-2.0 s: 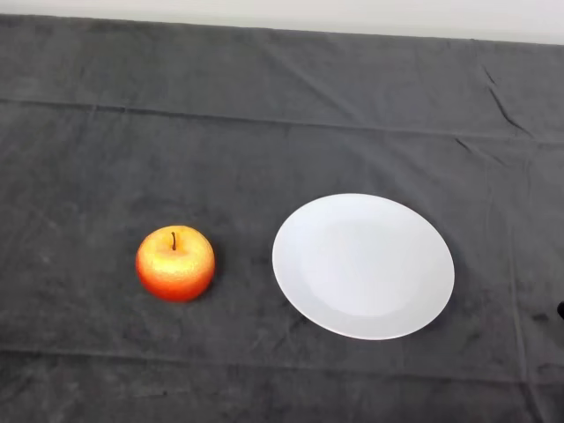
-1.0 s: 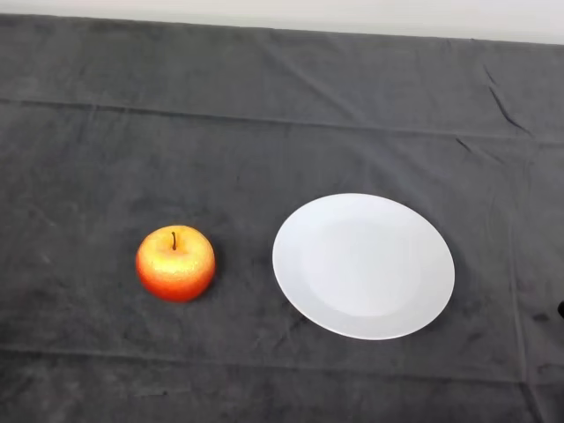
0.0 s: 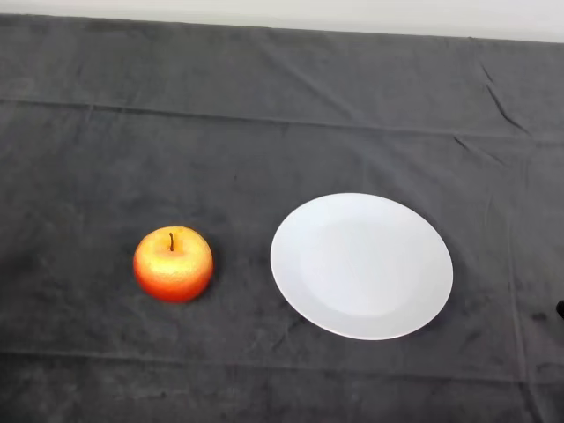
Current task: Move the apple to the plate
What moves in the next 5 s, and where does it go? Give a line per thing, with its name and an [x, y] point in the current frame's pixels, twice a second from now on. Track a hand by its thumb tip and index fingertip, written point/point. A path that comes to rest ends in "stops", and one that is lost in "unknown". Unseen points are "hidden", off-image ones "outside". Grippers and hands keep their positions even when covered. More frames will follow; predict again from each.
red and yellow apple: [174, 263] [174, 263] [174, 263] [174, 263] [174, 263] [174, 263] [174, 263] [204, 274] [194, 271] [200, 246] [239, 229]
left black robot hand: outside [41, 239]/[0, 119] [95, 238]/[0, 101] [160, 258]/[2, 100] [195, 285]/[73, 118] [222, 321]/[128, 147] [234, 334]/[153, 158] [233, 313]/[224, 228] [224, 309]/[216, 226] [228, 289]/[223, 200] [267, 270]/[265, 183]

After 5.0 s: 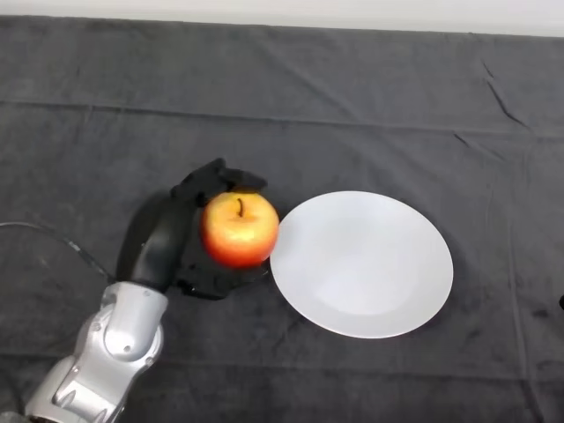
red and yellow apple: [239, 229] [279, 223] [329, 236] [353, 272] [360, 276] [349, 244] [346, 238] [347, 241] stops
left black robot hand: [267, 270]/[265, 183] [302, 266]/[308, 177] [348, 284]/[366, 193] [368, 322]/[394, 234] [371, 335]/[405, 225] [355, 363]/[381, 171] [346, 353]/[366, 160] [316, 295]/[298, 100] [262, 238]/[204, 31] [211, 223]/[108, 24] [139, 204]/[0, 44]

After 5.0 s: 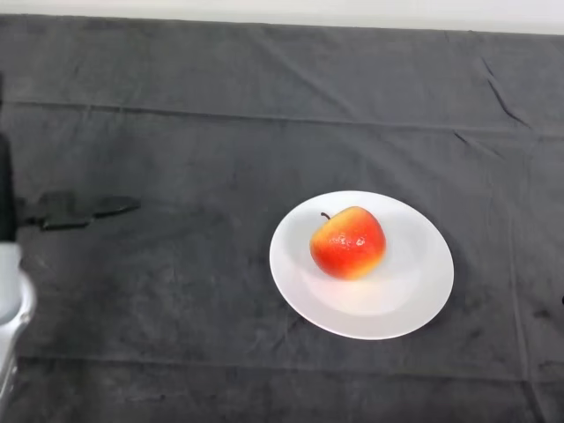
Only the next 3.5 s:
left black robot hand: [139, 204]/[0, 44] [66, 196]/[0, 57] [8, 228]/[0, 97] outside outside outside outside outside

